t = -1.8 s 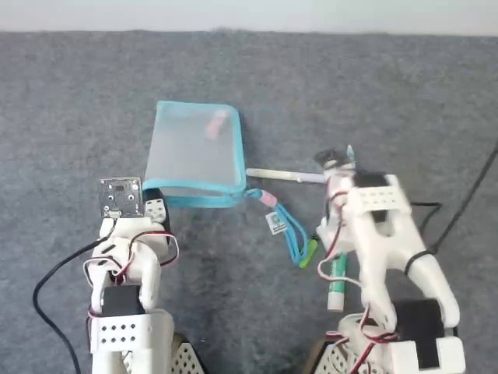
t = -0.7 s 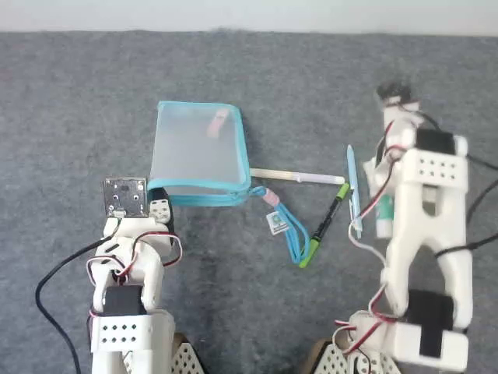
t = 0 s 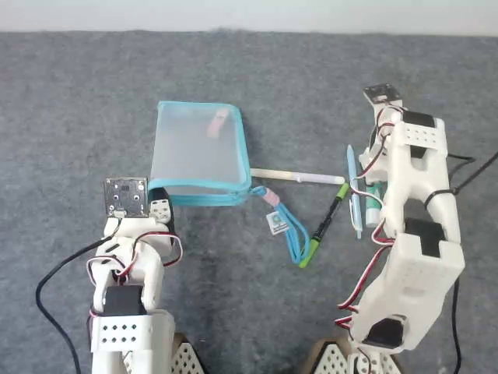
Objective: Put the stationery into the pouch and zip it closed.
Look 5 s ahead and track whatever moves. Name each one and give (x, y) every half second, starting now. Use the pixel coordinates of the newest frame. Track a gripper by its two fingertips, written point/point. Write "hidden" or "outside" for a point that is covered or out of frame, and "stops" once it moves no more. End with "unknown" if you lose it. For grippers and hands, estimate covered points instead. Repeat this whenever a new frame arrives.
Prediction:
blue-trimmed mesh zipper pouch: (202, 153) (202, 153) (202, 153) (207, 154) (228, 155) (245, 158) (246, 158) (245, 158) (243, 157) stops
pink eraser: (218, 123) (218, 123) (218, 123) (223, 123) (242, 123) (260, 126) (259, 126) (256, 125) (252, 124) stops
green and white glue stick: (373, 199) (372, 199) (374, 200) (358, 207) (283, 224) (246, 196) (232, 170) (222, 147) (214, 129) stops
left gripper: (152, 189)/(156, 189) (152, 189)/(156, 189) (152, 189)/(156, 189) (159, 188)/(164, 189) (185, 186)/(191, 190) (198, 187)/(205, 192) (199, 187)/(206, 192) (199, 187)/(205, 192) (197, 187)/(203, 192) (191, 186)/(198, 192) (191, 186)/(198, 192)
right gripper: (377, 187)/(388, 185) (377, 191)/(392, 188) (366, 201)/(385, 197) (354, 210)/(367, 206) (286, 236)/(297, 226) (254, 213)/(265, 202) (264, 194)/(277, 183) (278, 178)/(294, 167) (303, 176)/(321, 166) (340, 206)/(361, 200) (342, 210)/(360, 204)

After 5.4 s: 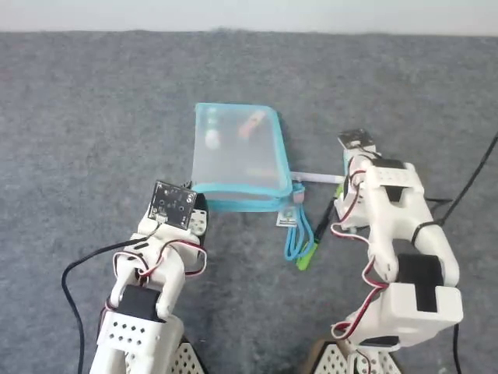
blue-trimmed mesh zipper pouch: (240, 157) (240, 157) (240, 157) (240, 157) (240, 157) (239, 158) (236, 158) (232, 156) (228, 152) (225, 150) (223, 151)
pink eraser: (251, 125) (251, 125) (251, 125) (251, 125) (251, 125) (251, 125) (251, 125) (244, 123) (235, 120) (229, 118) (224, 117)
green and white glue stick: (212, 129) (212, 129) (212, 129) (212, 129) (212, 129) (212, 128) (211, 128) (204, 128) (196, 127) (191, 127) (191, 127)
light blue pen: (349, 194) (353, 189) (329, 188) (297, 197) (289, 214) (281, 227) (274, 235) (269, 216) (265, 191) (248, 169) (243, 167)
right gripper: (347, 207)/(356, 205) (351, 201)/(360, 198) (333, 206)/(341, 201) (306, 220)/(315, 213) (298, 231)/(306, 224) (292, 242)/(299, 234) (289, 251)/(296, 243) (286, 233)/(292, 225) (283, 208)/(289, 201) (263, 180)/(270, 173) (236, 162)/(247, 154)

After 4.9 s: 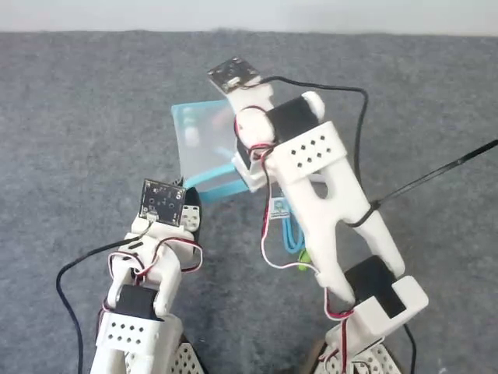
blue-trimmed mesh zipper pouch: (223, 150) (224, 153) (220, 154) (215, 156) (211, 156) stops
pink eraser: (225, 118) (219, 115) (217, 115) stops
green and white glue stick: (191, 127) (193, 127) (201, 124) (208, 122) stops
light blue pen: (243, 166) (242, 169) (230, 164) (217, 159) (212, 159) stops
green and black marker: (322, 227) (322, 227) (322, 227) (322, 227) (321, 227) (321, 228) (335, 223) (351, 202) (351, 202) (355, 204) (329, 203)
left gripper: (183, 182)/(191, 188) (184, 183)/(192, 189) (177, 185)/(184, 189) (170, 187)/(175, 190) (162, 187)/(167, 190) stops
right gripper: (237, 164)/(246, 157) (232, 157)/(252, 146) (274, 177)/(294, 168) (316, 198)/(336, 191) (313, 215)/(334, 209) (305, 233)/(328, 227) (331, 218)/(340, 215) (346, 199)/(356, 196) (341, 212)/(361, 204) (351, 213)/(363, 209) (331, 217)/(340, 212)

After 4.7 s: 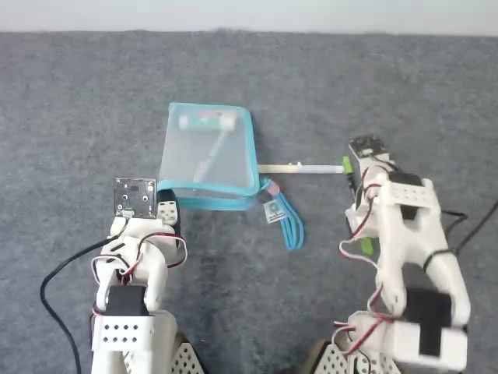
blue-trimmed mesh zipper pouch: (209, 157) (209, 157) (212, 157) (219, 156) (226, 155) (232, 155) (234, 158) (237, 161) (235, 162) (229, 163) (223, 164)
pink eraser: (214, 115) (214, 115) (214, 115) (218, 114) (222, 113) (227, 112) (235, 114) (243, 117) (244, 118) (242, 119) (239, 120)
green and white glue stick: (207, 122) (207, 122) (208, 122) (213, 122) (218, 121) (223, 121) (230, 123) (236, 125) (237, 127) (235, 127) (232, 128)
light blue pen: (210, 160) (210, 160) (212, 159) (217, 159) (222, 158) (227, 158) (228, 158) (229, 157) (227, 157) (222, 157) (218, 157)
green and black marker: (357, 205) (310, 202) (260, 238) (256, 216) (252, 194) (250, 176) (253, 175) (257, 175) (256, 172) (253, 168) (250, 164)
left gripper: (160, 187)/(165, 189) (160, 187)/(165, 189) (163, 187)/(169, 189) (177, 189)/(183, 192) (191, 190)/(198, 195) (201, 192)/(208, 198) (195, 192)/(202, 198) (190, 193)/(196, 198) (184, 193)/(189, 198) (176, 193)/(182, 197) (169, 193)/(174, 197)
right gripper: (355, 213)/(364, 210) (316, 220)/(324, 213) (262, 245)/(269, 238) (258, 223)/(265, 216) (253, 200)/(261, 193) (254, 183)/(263, 175) (275, 186)/(284, 175) (295, 188)/(306, 176) (304, 189)/(314, 174) (305, 188)/(312, 170) (307, 187)/(311, 167)

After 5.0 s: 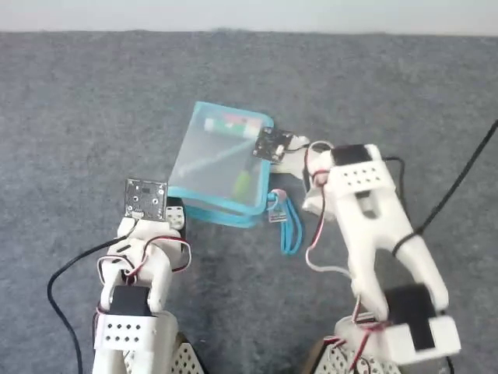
cream and lilac pen: (295, 169) (295, 169) (299, 167) (334, 177) (375, 189) (355, 192) (346, 195) (343, 198) (333, 201) (287, 210) (260, 231)
right gripper: (307, 187)/(311, 167) (317, 184)/(320, 163) (320, 180)/(323, 169) (348, 193)/(354, 186) (384, 211)/(392, 206) (357, 214)/(368, 210) (341, 211)/(358, 206) (336, 211)/(355, 206) (334, 217)/(343, 213) (304, 232)/(311, 225) (287, 252)/(293, 244)

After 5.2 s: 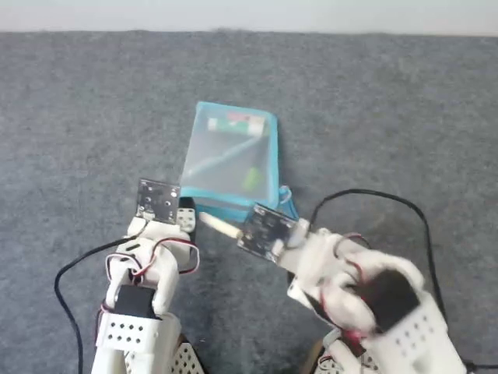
blue-trimmed mesh zipper pouch: (231, 162) (236, 161) (241, 158) (244, 159) (249, 160) (234, 162) (228, 162) (227, 160) (226, 158) (232, 159) (239, 159)
pink eraser: (242, 118) (242, 117) (239, 114) (240, 115) (248, 116) (242, 118) (236, 117) (232, 115) (227, 113) (232, 113) (238, 115)
green and white glue stick: (235, 127) (237, 125) (234, 122) (237, 123) (243, 125) (236, 127) (231, 126) (228, 124) (224, 122) (229, 122) (236, 123)
light blue pen: (224, 156) (227, 156) (231, 154) (234, 155) (238, 156) (225, 156) (221, 156) (219, 155) (217, 154) (222, 154) (229, 155)
green and black marker: (258, 159) (261, 157) (265, 152) (268, 151) hidden (261, 160) (260, 159) (258, 157) (256, 156) (261, 155) (267, 155)
cream and lilac pen: (254, 242) (273, 214) (282, 196) (277, 192) (256, 182) (241, 176) (238, 174) (237, 172) (237, 170) (241, 169) (246, 169)
left gripper: (181, 192)/(186, 197) (187, 192)/(194, 197) (200, 192)/(207, 198) (206, 192)/(213, 199) (207, 193)/(214, 200) (183, 193)/(189, 197) (179, 192)/(185, 197) (182, 192)/(188, 197) (185, 192)/(190, 197) (189, 193)/(195, 198) (195, 193)/(200, 198)
right gripper: (283, 261)/(289, 253) (296, 235)/(302, 227) (298, 214)/(305, 206) (274, 196)/(282, 188) (239, 196)/(256, 182) (273, 189)/(294, 175) (280, 192)/(298, 180) (275, 199)/(291, 188) (271, 206)/(284, 197) (267, 214)/(277, 206) (263, 222)/(271, 215)

